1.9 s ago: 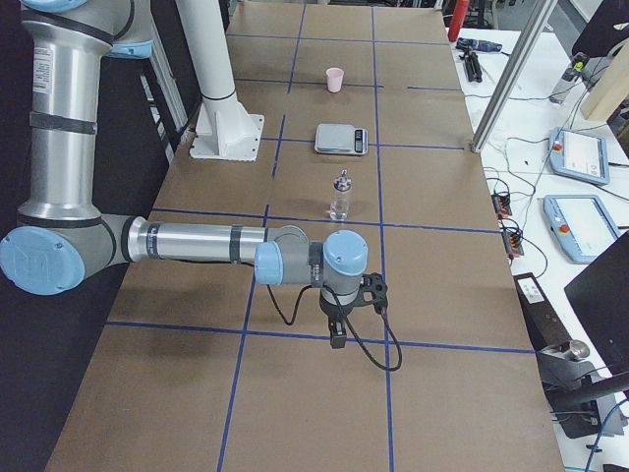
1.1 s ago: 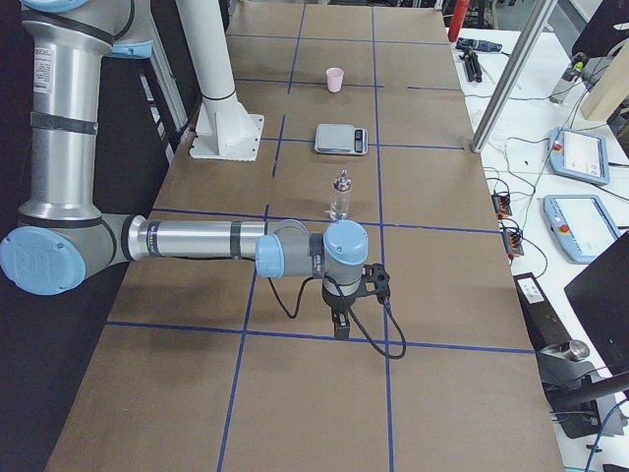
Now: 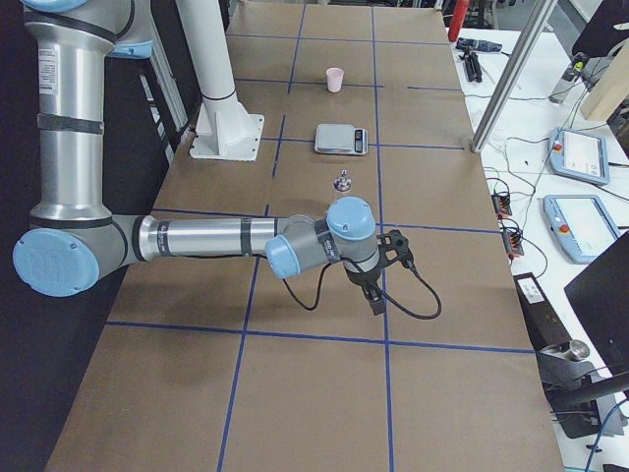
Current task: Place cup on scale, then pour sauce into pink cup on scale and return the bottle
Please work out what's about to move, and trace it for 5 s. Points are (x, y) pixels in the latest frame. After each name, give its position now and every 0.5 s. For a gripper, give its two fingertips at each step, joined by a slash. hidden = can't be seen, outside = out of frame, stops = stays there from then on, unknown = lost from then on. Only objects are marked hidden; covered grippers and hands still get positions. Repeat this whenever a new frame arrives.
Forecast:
pink cup: (335, 80) (335, 80) (335, 80) (335, 80) (335, 80) (335, 80) (334, 80) (334, 84) (338, 92) (341, 103) (342, 119)
robot's left gripper: outside outside/(378, 0) (371, 30)/(367, 35) (355, 41)/(354, 48) (340, 61)/(340, 66) (337, 63)/(337, 70) (333, 68)/(333, 73) (332, 72)/(332, 72) (338, 78)/(338, 79) (342, 95)/(342, 96) (342, 109)/(342, 109)

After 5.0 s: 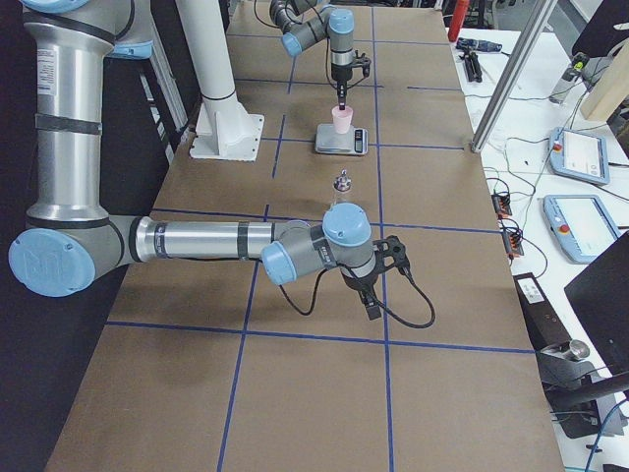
robot's left gripper: (341, 110)/(341, 110) (337, 113)/(337, 113) (337, 111)/(337, 114) (341, 87)/(338, 96) (361, 33)/(353, 46) outside outside outside stops
robot's right gripper: (362, 282)/(373, 313) (362, 281)/(374, 312) (363, 281)/(374, 312) (367, 272)/(379, 303) (367, 236)/(375, 267) (358, 200)/(363, 229) (343, 174)/(345, 201) (324, 159)/(324, 183) (318, 166)/(319, 187) (328, 180)/(328, 201) (334, 183)/(334, 204)

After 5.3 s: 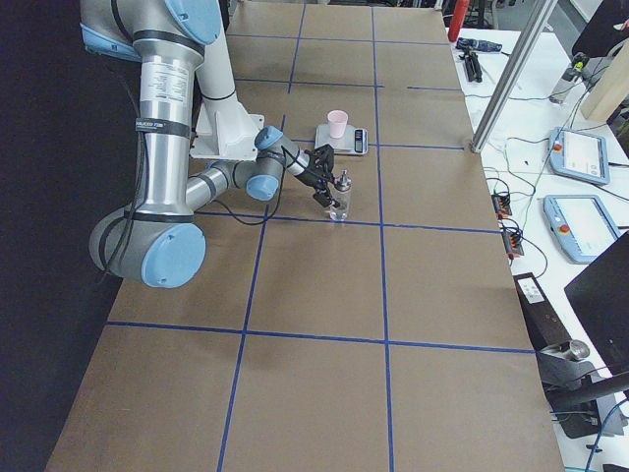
clear glass sauce bottle: (340, 197) (341, 197) (342, 197) (345, 190) (350, 178) (356, 165) (355, 152) (352, 138) (350, 125) (355, 126) (358, 126)
robot's right gripper: (339, 186)/(339, 206) (342, 190)/(342, 209) (344, 193)/(344, 212) (346, 194)/(346, 211) (350, 182)/(351, 194) (356, 168)/(361, 177) (362, 158)/(368, 165) (355, 133)/(361, 129) (353, 132)/(359, 122) (358, 135)/(363, 122) (364, 135)/(369, 120)

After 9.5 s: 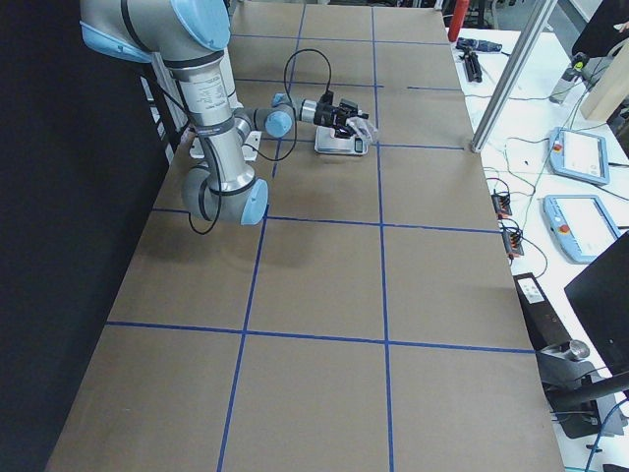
clear glass sauce bottle: (360, 126) (359, 126) (358, 124) (356, 122) (353, 133) (346, 159) (342, 178) (341, 191) (341, 196) stops
robot's right gripper: (365, 133)/(369, 119) (362, 133)/(368, 122) (359, 131)/(366, 125) (361, 130)/(367, 130) (357, 130)/(360, 138) (351, 153)/(350, 165) (348, 182)/(347, 196) (347, 193)/(346, 206) (346, 196)/(345, 210) stops

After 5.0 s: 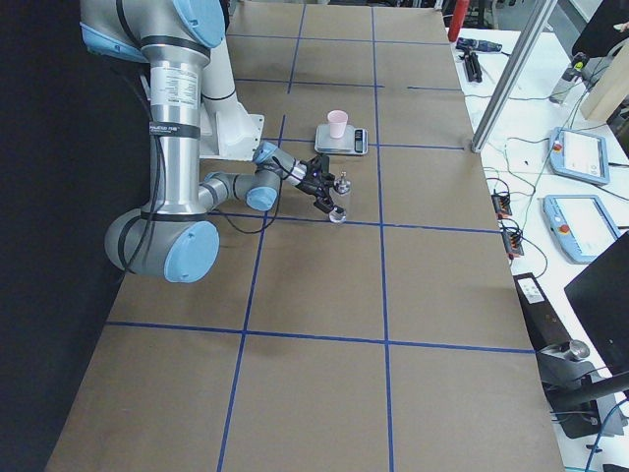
robot's right gripper: (343, 192)/(342, 212) (340, 197)/(339, 216) (327, 196)/(327, 215) (316, 200)/(317, 219) (326, 223)/(332, 242) (335, 262)/(345, 288) (335, 298)/(338, 328) (353, 281)/(349, 313) (362, 290)/(362, 323) (346, 307)/(349, 342) (348, 304)/(351, 339)

